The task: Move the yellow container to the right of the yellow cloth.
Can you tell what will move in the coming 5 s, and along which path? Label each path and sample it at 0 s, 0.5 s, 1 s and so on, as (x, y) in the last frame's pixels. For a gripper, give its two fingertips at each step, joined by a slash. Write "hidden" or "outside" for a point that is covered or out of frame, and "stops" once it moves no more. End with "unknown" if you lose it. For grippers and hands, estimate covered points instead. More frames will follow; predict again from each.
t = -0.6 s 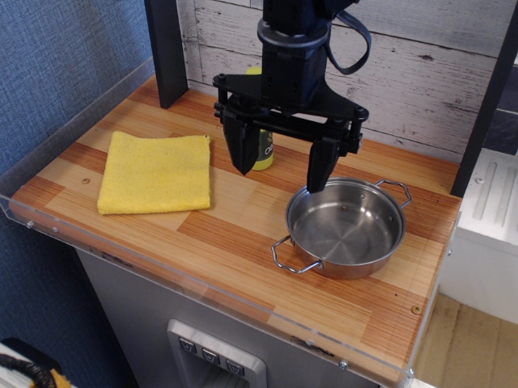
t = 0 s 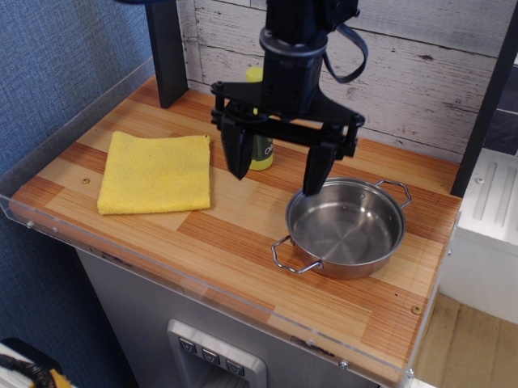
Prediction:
yellow oil bottle: (257, 125) (257, 125) (257, 125) (257, 125) (258, 126) (256, 124) (235, 132) (212, 168) (206, 210) stops
black robot gripper: (240, 179)/(310, 195) (235, 142)/(302, 150) (231, 105)/(293, 106) (233, 92)/(286, 91) (241, 95)/(278, 93) (243, 92)/(267, 90) (220, 98)/(246, 96) (192, 133)/(222, 130) (184, 177)/(215, 175) (182, 180)/(211, 177) (177, 182)/(211, 177)

